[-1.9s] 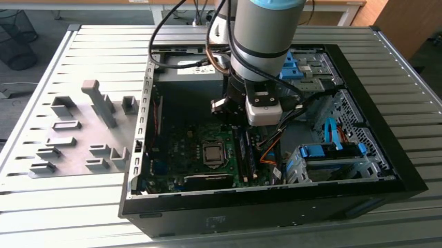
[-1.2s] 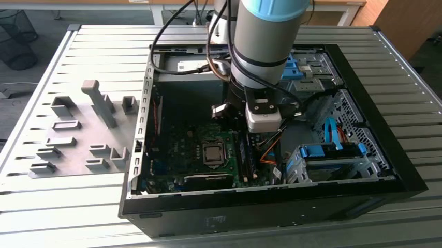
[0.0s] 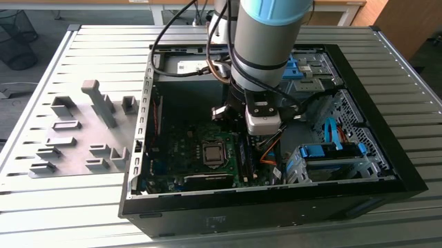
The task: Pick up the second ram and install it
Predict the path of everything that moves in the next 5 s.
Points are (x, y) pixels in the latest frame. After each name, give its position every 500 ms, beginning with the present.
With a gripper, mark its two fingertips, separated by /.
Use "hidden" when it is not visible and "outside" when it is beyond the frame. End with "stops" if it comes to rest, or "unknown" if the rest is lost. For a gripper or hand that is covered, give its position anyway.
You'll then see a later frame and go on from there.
gripper: (240, 142)/(241, 142) (239, 145)/(241, 145) (239, 148)/(241, 148) (239, 150)/(241, 150) stops

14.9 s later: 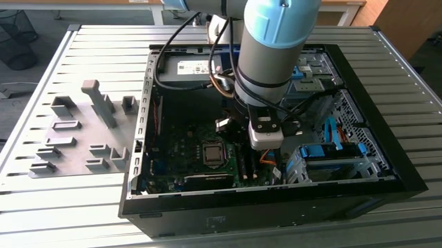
gripper: (243, 151)/(243, 151) (243, 147)/(244, 147) (243, 147)/(244, 147) (243, 146)/(243, 146) (242, 144)/(243, 144) (242, 144)/(243, 144) (242, 142)/(242, 142) (242, 141)/(242, 141) (241, 142)/(241, 142) (241, 142)/(241, 142) (242, 139)/(242, 139)

